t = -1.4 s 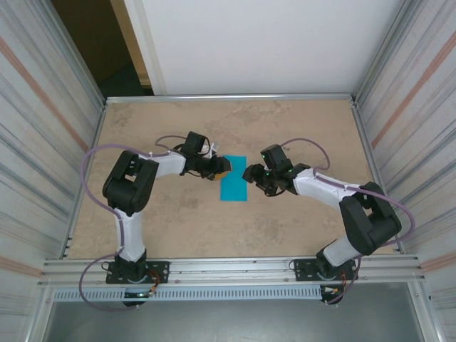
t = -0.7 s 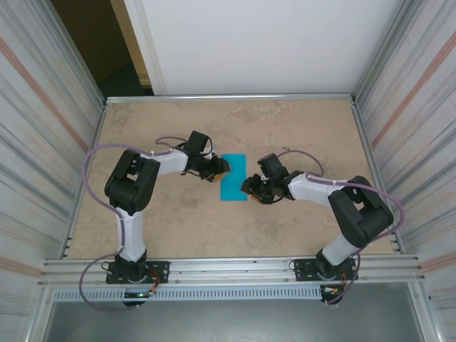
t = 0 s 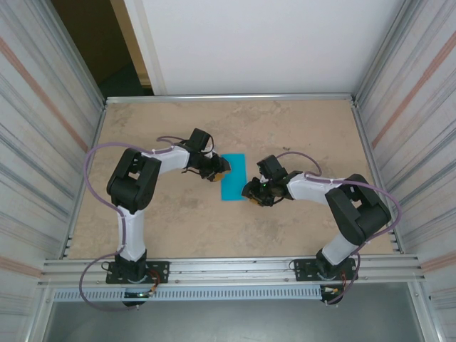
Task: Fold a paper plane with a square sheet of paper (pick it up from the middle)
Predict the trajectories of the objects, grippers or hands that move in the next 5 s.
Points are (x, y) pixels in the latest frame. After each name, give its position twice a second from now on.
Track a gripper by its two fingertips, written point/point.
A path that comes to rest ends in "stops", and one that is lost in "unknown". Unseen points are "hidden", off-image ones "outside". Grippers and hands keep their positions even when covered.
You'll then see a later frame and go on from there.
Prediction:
robot's right gripper: (243, 195)/(250, 199) (243, 196)/(248, 199) (242, 191)/(247, 194) (239, 183)/(246, 188) (237, 183)/(243, 187) (240, 187)/(243, 189) (243, 189)/(245, 191) (244, 192)/(245, 193) (246, 195)/(246, 196) (245, 194)/(245, 195) (234, 187)/(234, 187)

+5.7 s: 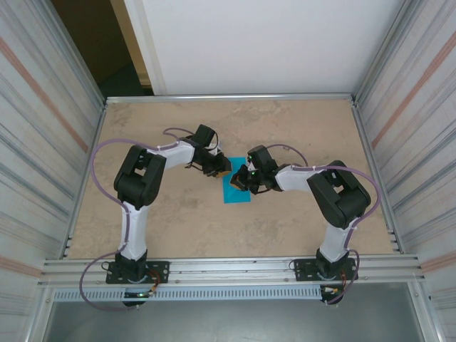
robot's left gripper: (227, 173)/(231, 172) (227, 173)/(229, 172) (227, 173)/(228, 173) (227, 173)/(228, 173) (227, 173)/(228, 173) (227, 173)/(228, 173) (227, 173)/(228, 173) (227, 173)/(228, 173) (222, 169)/(224, 168) (212, 167)/(215, 165) (212, 176)/(215, 174)
robot's right gripper: (231, 183)/(231, 183) (229, 183)/(230, 183) (228, 183)/(228, 183) (226, 182)/(226, 182) (227, 181)/(227, 182) (227, 182)/(227, 182) (227, 182)/(227, 183) (227, 183)/(227, 183) (225, 182)/(227, 183) (222, 179)/(227, 183) (226, 183)/(228, 184)

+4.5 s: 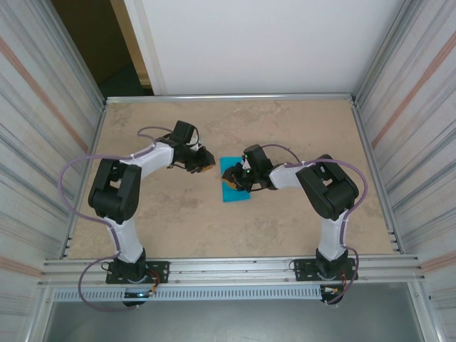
robot's left gripper: (212, 167)/(215, 165) (212, 176)/(215, 174) (213, 175)/(216, 173) (218, 179)/(221, 177) (224, 181)/(225, 181) stops
robot's right gripper: (222, 179)/(227, 183) (226, 183)/(228, 184) (227, 184)/(227, 184) (227, 184)/(227, 185) (227, 184)/(227, 185) (227, 184)/(227, 185) (227, 184)/(227, 184) (227, 184)/(227, 184) (227, 184)/(227, 184) (230, 183)/(230, 183) (232, 183)/(232, 184)

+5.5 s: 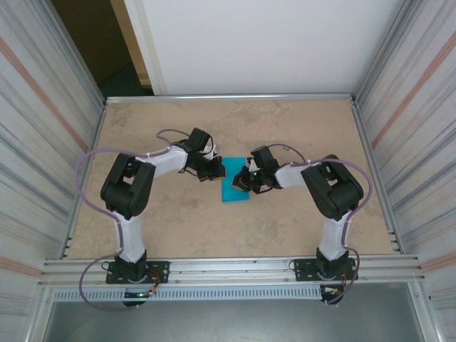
robot's left gripper: (225, 177)/(226, 177) (230, 192)/(231, 191) (230, 197)/(231, 197) (229, 197)/(230, 197) (228, 199)/(229, 199) (221, 203)/(222, 203) (228, 194)/(228, 194) (225, 199)/(226, 199) stops

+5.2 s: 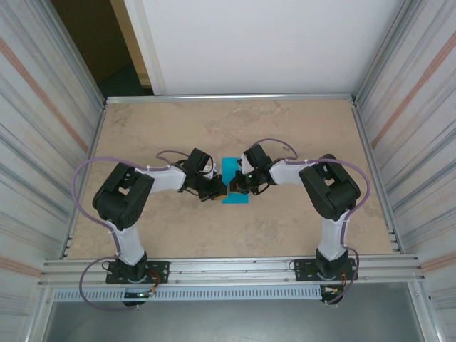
robot's left gripper: (227, 196)/(228, 195) (226, 198)/(226, 198) (225, 198)/(225, 198) (225, 198)/(225, 198) (224, 198)/(225, 198) (227, 191)/(229, 189) (224, 185)/(227, 184) stops
robot's right gripper: (230, 190)/(230, 190) (236, 184)/(236, 184) (250, 168)/(251, 168) (229, 193)/(230, 193) (237, 184)/(238, 184) (252, 171)/(255, 172) (236, 181)/(245, 186) (236, 181)/(242, 186) (238, 184)/(241, 187) (236, 183)/(240, 185) (235, 183)/(238, 185)

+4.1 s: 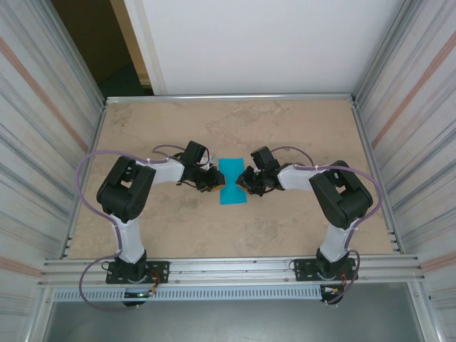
folded blue paper: (232, 181) (232, 181) (232, 181) (232, 178) (231, 163) (227, 146) (227, 146) (229, 142) (218, 140) (202, 144) (204, 159)
robot's left gripper: (223, 187)/(226, 185) (223, 187)/(225, 185) (223, 187)/(225, 185) (218, 182)/(223, 178) (203, 172)/(214, 163) (214, 167)/(221, 160) (218, 159)/(221, 156) (222, 156)/(222, 156) (216, 153)/(216, 152) (195, 154)/(196, 154) (201, 167)/(202, 168)
robot's right gripper: (237, 184)/(241, 187) (236, 182)/(239, 185) (234, 182)/(236, 185) (232, 181)/(232, 181) (232, 159)/(232, 160) (232, 148)/(232, 148) (232, 147)/(232, 147) (235, 144)/(236, 146) (252, 144)/(257, 150) (268, 150)/(279, 156) (281, 159)/(292, 167)

